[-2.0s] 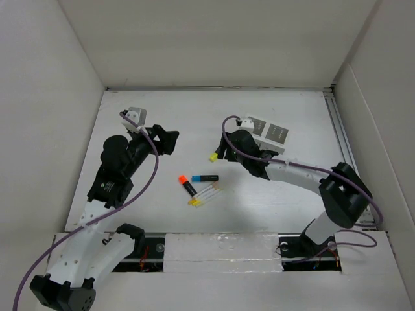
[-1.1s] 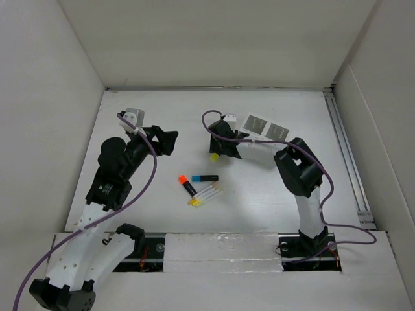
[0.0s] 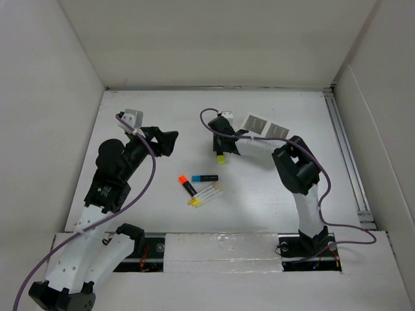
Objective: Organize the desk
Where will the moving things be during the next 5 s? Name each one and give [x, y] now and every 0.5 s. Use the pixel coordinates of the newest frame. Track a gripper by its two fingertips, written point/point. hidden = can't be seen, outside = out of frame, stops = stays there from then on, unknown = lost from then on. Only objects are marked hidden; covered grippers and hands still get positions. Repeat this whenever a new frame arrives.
yellow-capped black highlighter: [219, 150] [236, 116] [252, 120] hidden hidden [251, 128] stops
orange-capped black highlighter: [187, 185] [187, 185] [187, 185] [187, 185] [187, 185] [187, 185] [187, 185] [188, 185] [189, 185] [191, 177] [209, 133]
robot's left gripper: [159, 127]/[177, 131] [160, 127]/[178, 131] [161, 127]/[178, 132] [161, 127]/[179, 132] [163, 127]/[180, 132] [160, 127]/[174, 129] [147, 127]/[159, 126] [146, 127]/[158, 126] [147, 127]/[159, 126] [146, 127]/[158, 126] [149, 128]/[161, 127]
robot's right gripper: [217, 146]/[222, 146] [241, 96]/[246, 97] [257, 103]/[262, 105] [263, 112]/[267, 114] [254, 113]/[263, 116] [208, 146]/[208, 146] [173, 177]/[181, 173] [180, 181]/[188, 176] [182, 180]/[188, 177] [182, 174]/[187, 171] [208, 120]/[213, 121]

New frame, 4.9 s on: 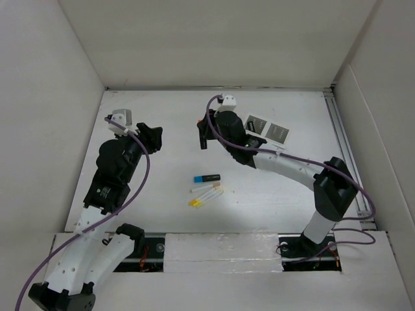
orange-capped black highlighter: [202, 135] [248, 124] [254, 125] [252, 128] [252, 130] [254, 131] [256, 132] [256, 132] [256, 132] [256, 132] hidden
blue-capped black highlighter: [207, 178] [207, 178] [207, 178] [207, 178] [207, 178] [207, 178] [207, 178] hidden [216, 169] [222, 154] [237, 121]
robot's left gripper: [149, 128]/[160, 127] [156, 129]/[166, 129] [160, 130]/[169, 130] stops
robot's right gripper: [199, 123]/[204, 123] [261, 103]/[266, 105] [264, 108]/[269, 110] [253, 109]/[262, 113] [211, 149]/[219, 148] [200, 178]/[215, 170] [200, 177]/[213, 169] [199, 179]/[211, 170] [207, 167]/[212, 164] [218, 151]/[223, 149] [240, 109]/[245, 110]

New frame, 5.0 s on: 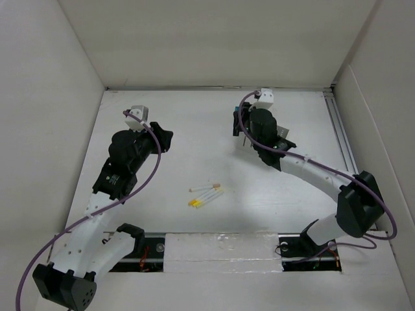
blue-capped black highlighter: [236, 121] [250, 117] hidden hidden hidden hidden [259, 129] stops
white pen with pale yellow cap: [209, 199] [209, 199] [209, 199] [209, 199] [209, 199] [209, 199] [209, 199] [209, 199] [209, 198] [210, 194] [213, 189]
robot's right gripper: [236, 112]/[241, 112] [255, 103]/[260, 105] [259, 104]/[264, 106] [258, 104]/[262, 106] [257, 108]/[262, 109] [253, 113]/[261, 116] [222, 147]/[222, 147] [208, 192]/[214, 191] [209, 198]/[215, 197] [207, 195]/[214, 194] [215, 186]/[221, 184]

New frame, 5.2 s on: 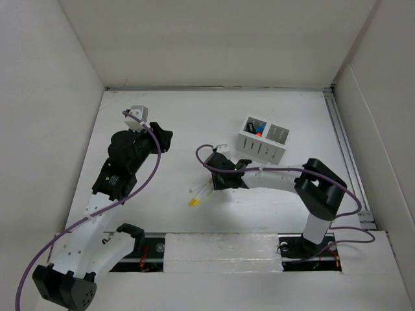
white pen with pale yellow cap: [215, 187] [219, 186] [219, 186] [226, 185] [230, 186] [232, 182] [244, 155] [275, 130] hidden hidden [281, 137]
robot's right gripper: [217, 184]/[223, 183] [220, 186]/[229, 185] [219, 179]/[228, 179] [228, 177]/[232, 177] [229, 179]/[233, 178] [230, 177]/[231, 177] [247, 137]/[248, 137] [292, 109]/[293, 110] [292, 115]/[293, 116] [275, 117]/[283, 122] [223, 156]/[223, 156]

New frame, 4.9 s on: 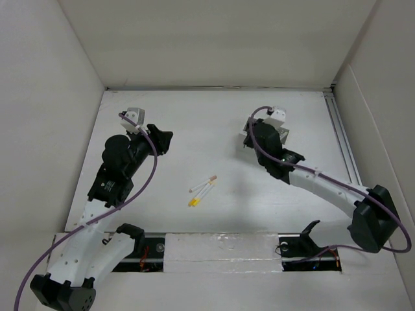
white pen with bright yellow cap: [204, 194] [204, 194] [204, 194] [203, 195] [202, 195] [200, 194] [198, 195] [199, 194] [212, 189] stops
robot's right gripper: [248, 130]/[248, 130] [199, 184]/[206, 182] [200, 192]/[206, 191] [201, 194]/[206, 192] [200, 194]/[206, 192] [194, 194]/[201, 192] [193, 196]/[200, 194] [192, 195]/[200, 193] [212, 190]/[221, 188] [221, 178]/[230, 177] [218, 178]/[225, 177]

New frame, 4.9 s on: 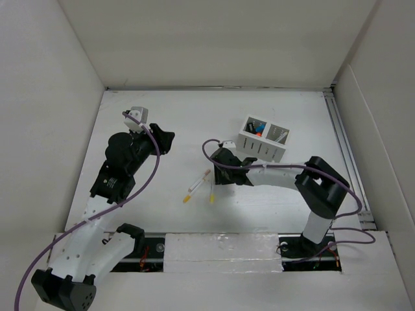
white pen with bright yellow cap: [213, 188] [214, 188] [214, 188] [220, 188] [244, 160] [275, 124] [279, 129] hidden hidden hidden [280, 138]
robot's right gripper: [217, 179]/[225, 178] [211, 174]/[220, 173] [212, 176]/[219, 175] [217, 177]/[217, 177] [237, 141]/[237, 141] [287, 104]/[287, 104] [293, 109]/[293, 109] [285, 118]/[286, 118] [272, 112]/[273, 113] [197, 172]/[203, 170] [184, 192]/[196, 187]

